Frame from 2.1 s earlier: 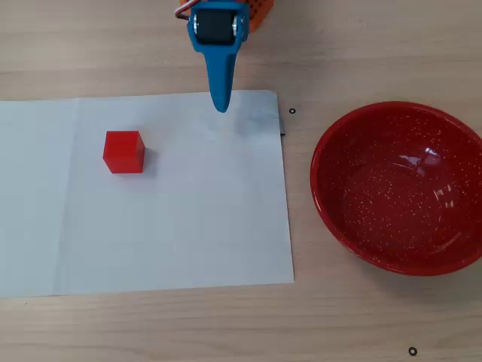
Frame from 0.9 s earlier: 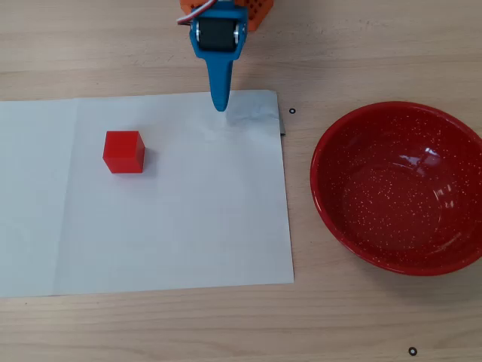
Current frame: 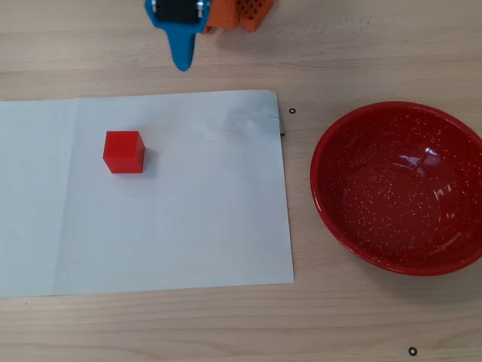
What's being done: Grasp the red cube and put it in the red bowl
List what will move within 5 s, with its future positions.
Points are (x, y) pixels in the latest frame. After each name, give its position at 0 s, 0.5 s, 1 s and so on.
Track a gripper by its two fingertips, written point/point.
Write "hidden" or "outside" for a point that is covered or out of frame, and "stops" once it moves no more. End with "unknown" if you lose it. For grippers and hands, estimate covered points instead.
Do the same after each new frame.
red cube: (124, 152) (124, 152) (124, 152) (124, 152) (124, 152) (124, 152) (124, 152) (121, 151) (109, 127) (136, 123) (260, 111)
blue gripper: (183, 70)/(185, 66) (132, 72)/(139, 64) (114, 127)/(121, 80) (118, 168)/(116, 100) (121, 186)/(116, 115) (124, 203)/(118, 131) (125, 203)/(118, 138) (123, 175)/(116, 134) (111, 155)/(105, 113) (139, 154)/(135, 106) (268, 141)/(255, 93)

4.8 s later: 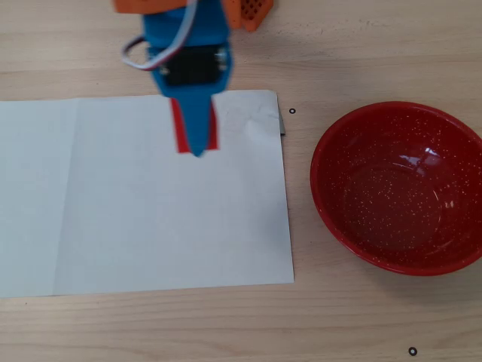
red cube: (194, 124) (359, 90) (429, 130) (415, 227) (400, 216) stops
blue gripper: (198, 155)/(194, 106) (372, 121)/(348, 73) (448, 157)/(413, 115) (438, 176)/(392, 137) (387, 109)/(381, 104) (293, 77)/(291, 72) (221, 65)/(221, 61) (218, 112)/(218, 109) (223, 118)/(223, 114) (225, 115)/(225, 112) (226, 113)/(226, 110)

